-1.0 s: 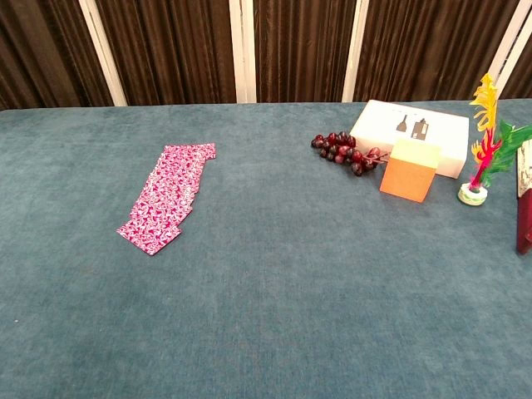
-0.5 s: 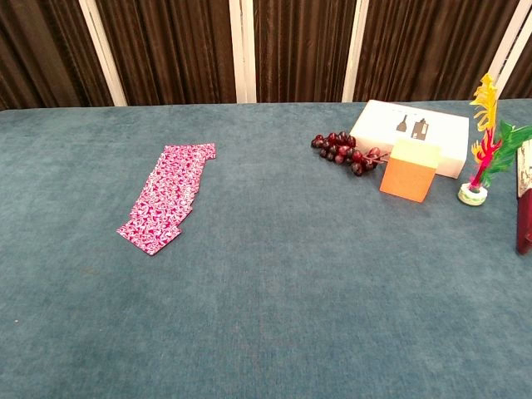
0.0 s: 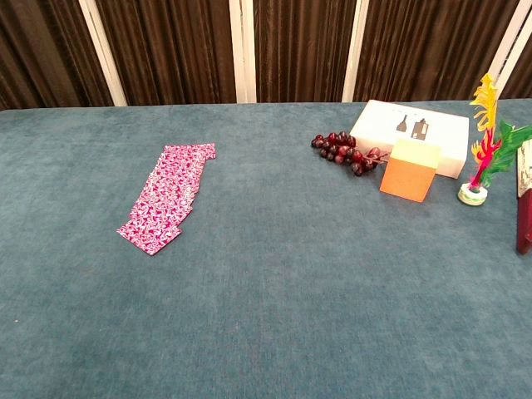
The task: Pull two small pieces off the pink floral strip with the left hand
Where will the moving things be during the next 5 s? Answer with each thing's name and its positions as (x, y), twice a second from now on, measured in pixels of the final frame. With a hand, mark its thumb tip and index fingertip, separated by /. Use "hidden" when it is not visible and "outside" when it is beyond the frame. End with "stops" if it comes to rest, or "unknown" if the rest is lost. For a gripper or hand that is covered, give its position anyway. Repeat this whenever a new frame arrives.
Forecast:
pink patterned card: (149, 231) (149, 231) (149, 231) (149, 231) (149, 231) (141, 232) (123, 246) (104, 262) (90, 278) stops
left hand: outside (0, 154)/(13, 126) (51, 200)/(107, 186) (114, 239)/(158, 229) (110, 243)/(153, 233) (100, 248)/(145, 236) (76, 264)/(126, 249) (50, 282)/(106, 264) (41, 280)/(103, 266) (73, 241)/(127, 229) (112, 218)/(154, 209)

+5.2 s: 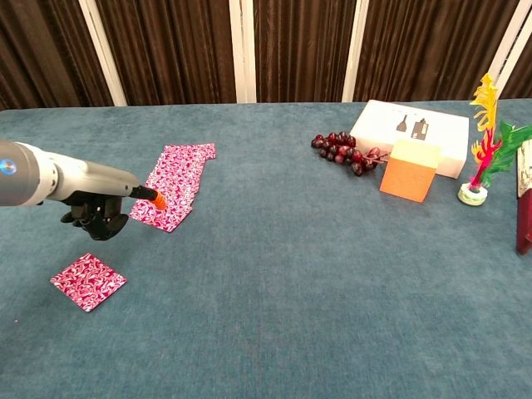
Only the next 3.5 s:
pink patterned card: (160, 213) (159, 213) (146, 211) (115, 214) (78, 216) (54, 214) (49, 214) (49, 214)
left hand: (127, 216)/(165, 209) (130, 224)/(163, 216) (116, 228)/(153, 216) (80, 233)/(121, 219) (39, 234)/(84, 221) (24, 221)/(69, 210) (16, 189)/(61, 176) outside

